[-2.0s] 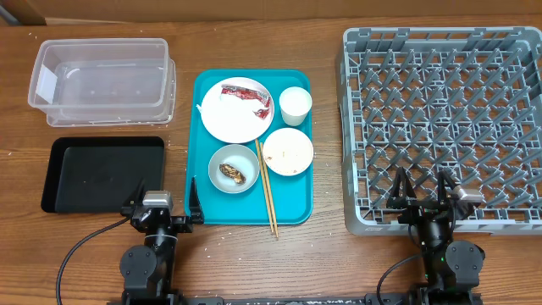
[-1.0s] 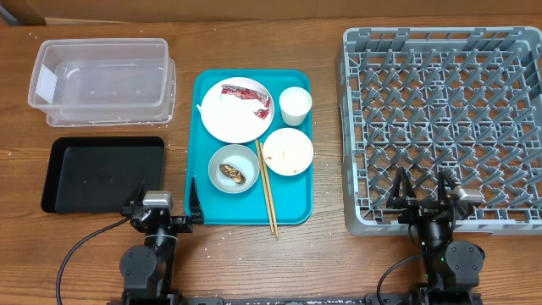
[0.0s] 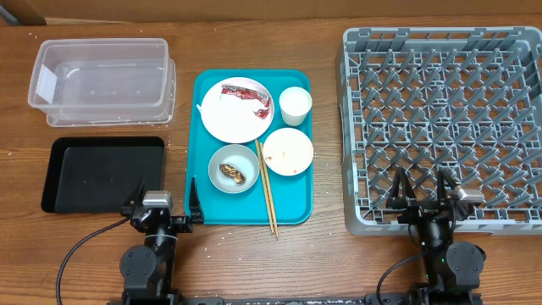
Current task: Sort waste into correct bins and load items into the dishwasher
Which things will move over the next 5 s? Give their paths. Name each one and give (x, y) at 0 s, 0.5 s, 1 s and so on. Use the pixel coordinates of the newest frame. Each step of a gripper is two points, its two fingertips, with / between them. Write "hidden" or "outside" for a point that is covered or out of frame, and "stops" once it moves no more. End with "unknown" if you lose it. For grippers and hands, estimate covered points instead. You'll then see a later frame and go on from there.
red wrapper: (247, 97) (247, 97) (247, 97) (247, 97) (249, 99) (253, 103) hidden hidden hidden (131, 69) (131, 69)
crumpled white napkin: (229, 109) (229, 109) (229, 109) (229, 109) (229, 109) hidden (222, 100) (155, 78) (119, 87) (133, 96) (133, 96)
robot's left gripper: (146, 180)/(192, 179) (145, 170)/(195, 175) (136, 109)/(189, 114) (197, 69)/(233, 66) (237, 103)/(274, 99) (229, 108)/(259, 103) (243, 109)/(244, 109) (141, 46)/(141, 46) (120, 78)/(152, 64) (174, 63)/(208, 55) (276, 88)/(303, 97)
robot's right gripper: (397, 173)/(440, 176) (389, 176)/(435, 169) (399, 144)/(449, 145) (385, 125)/(430, 132) (384, 130)/(429, 137) stops

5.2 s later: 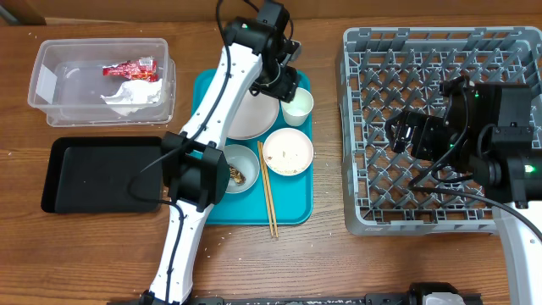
white cup: (296, 106) (295, 109) (287, 104) (276, 78) (306, 72) (335, 87) (337, 85) (353, 87) (382, 110) (404, 150) (407, 178)
pale pink bowl: (288, 152) (288, 153) (287, 156) (285, 167) stops
white rice: (288, 155) (288, 156) (287, 160) (285, 170) stops
robot's left gripper: (269, 90)/(292, 97) (269, 100)/(279, 102) (275, 113)/(276, 113) (261, 75)/(261, 75) (293, 74)/(293, 73) (319, 87)/(319, 87) (318, 89)/(322, 86) (295, 93)/(310, 89) (243, 78)/(265, 76) (237, 80)/(262, 81) (240, 80)/(267, 84)
robot's right gripper: (384, 133)/(429, 139) (384, 133)/(430, 140) (379, 125)/(419, 129) (343, 111)/(366, 102) (336, 111)/(349, 90) (330, 107)/(340, 86) (331, 105)/(339, 87) (354, 99)/(365, 92) (380, 131)/(402, 135) (398, 165)/(423, 176) (411, 193)/(439, 207)

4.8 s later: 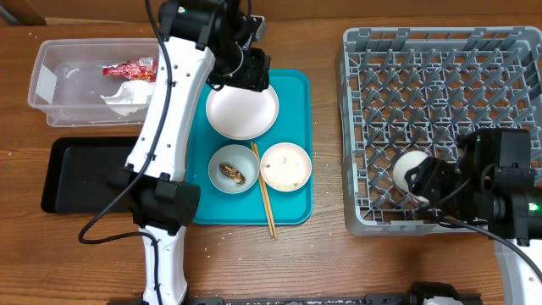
white cup: (412, 171) (398, 189) (384, 198) (378, 203) stops
robot's left gripper: (241, 81)/(267, 85) (239, 80)/(266, 84) (236, 79)/(269, 84) (236, 82)/(268, 87) (204, 86)/(243, 85) (242, 140)/(273, 141) (231, 171)/(256, 170) (223, 170)/(253, 176) (233, 183)/(248, 189) (237, 189)/(244, 191) (237, 194)/(238, 195)
robot's right gripper: (408, 186)/(435, 199) (390, 198)/(419, 207) (372, 200)/(404, 207) (367, 188)/(410, 197) (356, 143)/(400, 149) (359, 142)/(405, 147) stops

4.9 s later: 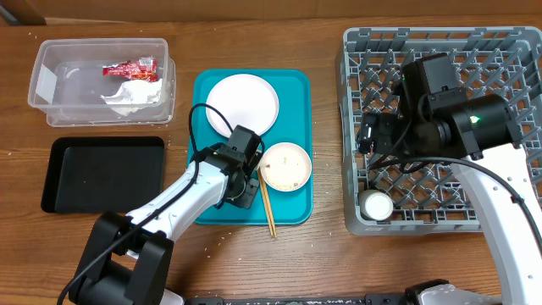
grey bowl: hidden (217, 185) (202, 166) (152, 150) (126, 146) (127, 144) (147, 131) (193, 145) (213, 163) stops
brown food scrap: hidden hidden (188, 158) hidden hidden (113, 158) (110, 157) stops
robot's left gripper: (236, 194)/(240, 196) (234, 195)/(234, 195) (233, 170)/(233, 171) (159, 140)/(159, 140) (129, 135)/(129, 135) (121, 124)/(121, 124) (141, 120)/(141, 120) (222, 147)/(222, 147) (224, 167)/(246, 171) (251, 145)/(272, 151) (287, 168)/(304, 182)
robot's right gripper: (359, 146)/(404, 150) (358, 146)/(404, 150) (358, 146)/(405, 151) (357, 146)/(405, 151) (357, 147)/(406, 151) (358, 148)/(406, 151) (358, 150)/(407, 153) (359, 151)/(408, 153) (359, 150)/(408, 152) (358, 148)/(407, 150) (382, 140)/(433, 147)

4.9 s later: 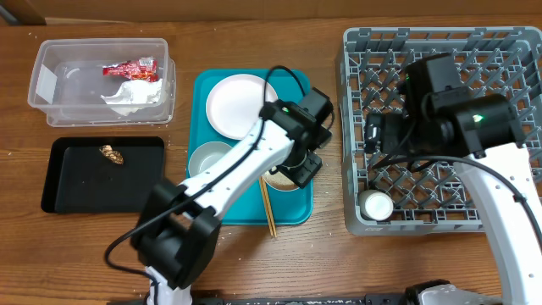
pale pink bowl: (285, 167) (286, 169) (287, 169) (287, 169) (280, 171) (240, 128) (195, 144) (151, 157) (122, 152) (118, 141) (117, 144)
white rice: (285, 170) (286, 172) hidden hidden hidden (239, 131) hidden hidden (115, 187) stops
pair of wooden chopsticks: (263, 190) (263, 190) (263, 190) (263, 190) (246, 195) stops
robot's left gripper: (286, 166)/(305, 180) (288, 175)/(300, 185) (291, 166)/(306, 180) (294, 190)/(303, 200) (296, 189)/(296, 189) (265, 136)/(265, 136) (183, 137)/(183, 137) (158, 148)/(158, 148) (118, 140)/(118, 140) (105, 127)/(105, 126) (103, 129)/(103, 129)
robot's right gripper: (370, 144)/(420, 147) (416, 135)/(467, 150) (414, 135)/(465, 149) (414, 135)/(464, 150) (414, 136)/(464, 150) (412, 136)/(462, 150) stops

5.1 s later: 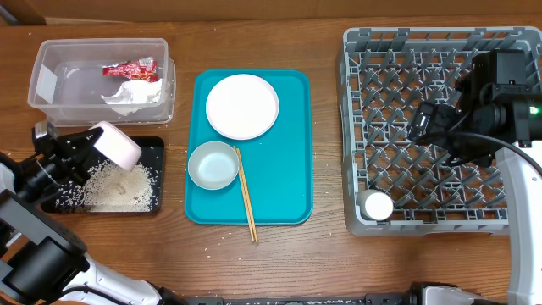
pale pink bowl: (116, 145) (166, 121) (250, 125) (277, 139) (275, 153) (275, 153) (275, 153) (275, 153) (273, 153) (327, 81) (402, 41)
robot's left gripper: (104, 130)/(104, 130) (168, 108)/(168, 108) (288, 122)/(288, 122) (293, 164)/(293, 164) (285, 151)/(297, 157) (217, 122)/(234, 122) (180, 119)/(198, 115) (157, 119)/(178, 112) (124, 123)/(155, 111) (93, 132)/(136, 113) (93, 132)/(135, 113)
robot's right gripper: (410, 138)/(459, 153) (409, 136)/(459, 150) (410, 136)/(459, 150) (409, 136)/(459, 149) (409, 136)/(458, 149) (339, 120)/(380, 123) (291, 145)/(314, 145) (296, 153)/(309, 153) (300, 156)/(300, 156) (365, 91)/(366, 92) (424, 51)/(424, 51)

